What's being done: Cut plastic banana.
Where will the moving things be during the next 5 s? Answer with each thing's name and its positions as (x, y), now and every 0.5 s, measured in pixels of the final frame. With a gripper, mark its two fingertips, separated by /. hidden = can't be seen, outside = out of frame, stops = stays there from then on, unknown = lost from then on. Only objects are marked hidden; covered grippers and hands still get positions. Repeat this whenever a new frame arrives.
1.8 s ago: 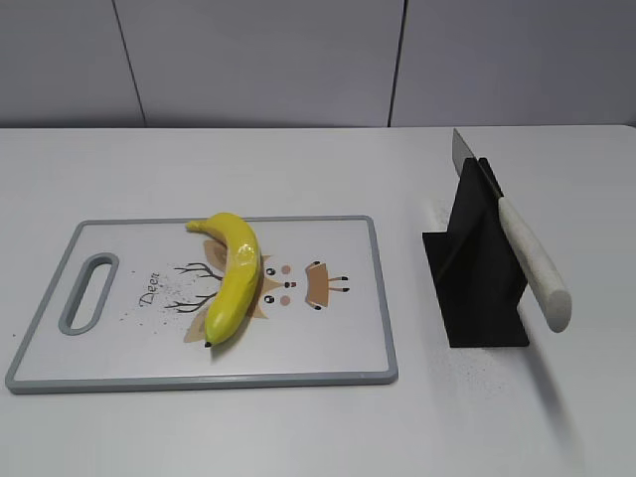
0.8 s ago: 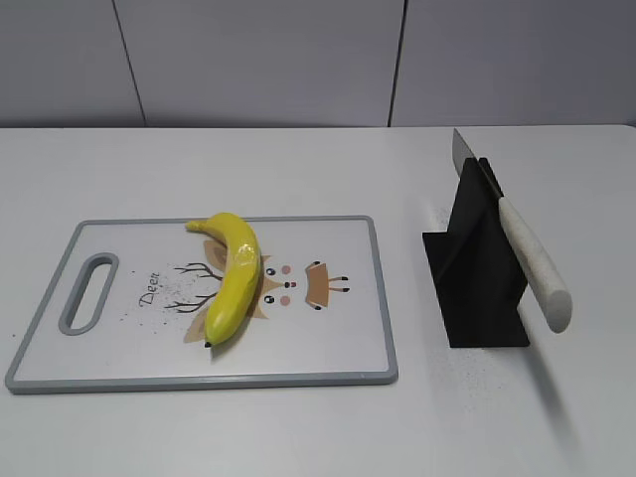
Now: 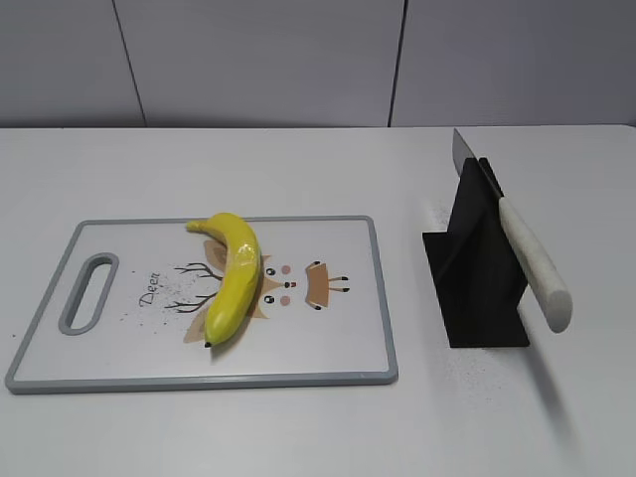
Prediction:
white-handled kitchen knife: (515, 231) (515, 231) (515, 231) (515, 231) (522, 210) (534, 178) (470, 172) (362, 181) (254, 190) (243, 186) (253, 189)
robot's left gripper: outside outside outside outside outside outside outside outside (115, 114)/(115, 169) (146, 179)/(142, 218) (158, 213)/(157, 216)
robot's right gripper: outside outside (577, 225)/outside (516, 285)/(585, 270) (518, 307)/(541, 302) (542, 238)/(564, 236) (504, 109)/(523, 105) (392, 177)/(398, 163) (337, 203)/(337, 191) (328, 202)/(327, 190) (332, 193)/(332, 180)

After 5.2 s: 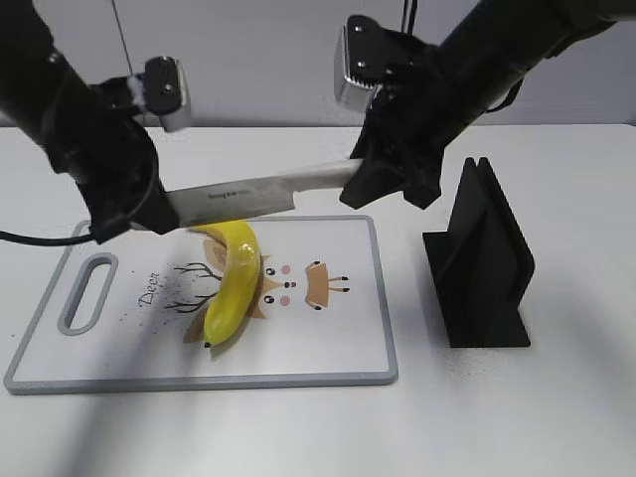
white-handled kitchen knife: (258, 194) (276, 230) (273, 213) (272, 183) (296, 183) (376, 43) (529, 86) (536, 141) (532, 187) (518, 226) (516, 234)
robot's left gripper: (183, 228)/(183, 230) (207, 281)/(207, 284) (192, 240)/(192, 241) (182, 211)/(181, 221) (154, 92)/(178, 144) outside/(3, 138) outside outside outside stops
robot's right gripper: (345, 202)/(345, 189) (363, 286)/(363, 275) (361, 226)/(361, 213) (363, 197)/(362, 183) (382, 189)/(382, 176) (420, 77)/(433, 70) (539, 118)/(560, 118) (545, 187)/(565, 188) (543, 205)/(564, 205) (516, 252)/(558, 254) (593, 348)/outside

